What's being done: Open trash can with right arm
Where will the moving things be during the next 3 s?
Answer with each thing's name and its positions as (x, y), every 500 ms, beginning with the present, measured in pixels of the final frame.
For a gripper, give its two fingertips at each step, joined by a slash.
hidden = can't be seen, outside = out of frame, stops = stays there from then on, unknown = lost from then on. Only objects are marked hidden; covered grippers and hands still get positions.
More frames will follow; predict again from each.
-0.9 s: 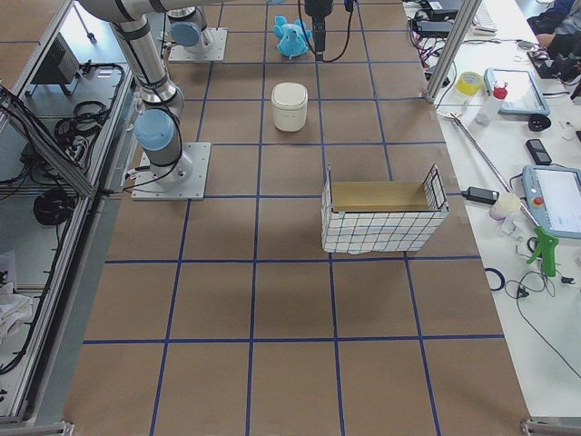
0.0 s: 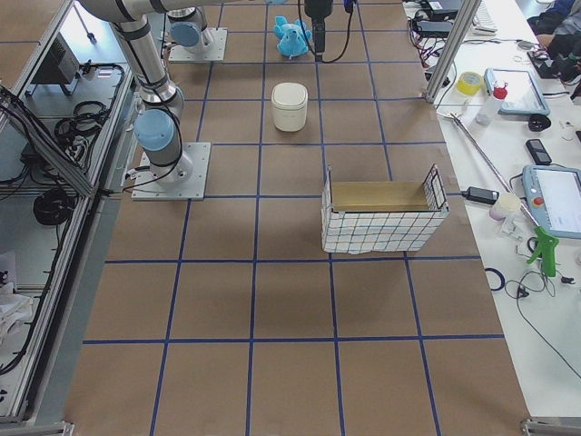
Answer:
robot gripper: (319, 62)/(319, 59) (309, 70)/(309, 67) (299, 78)/(299, 76) (293, 92)/(293, 89) (297, 89)/(297, 87) (308, 74)/(308, 71) (316, 63)/(316, 60)

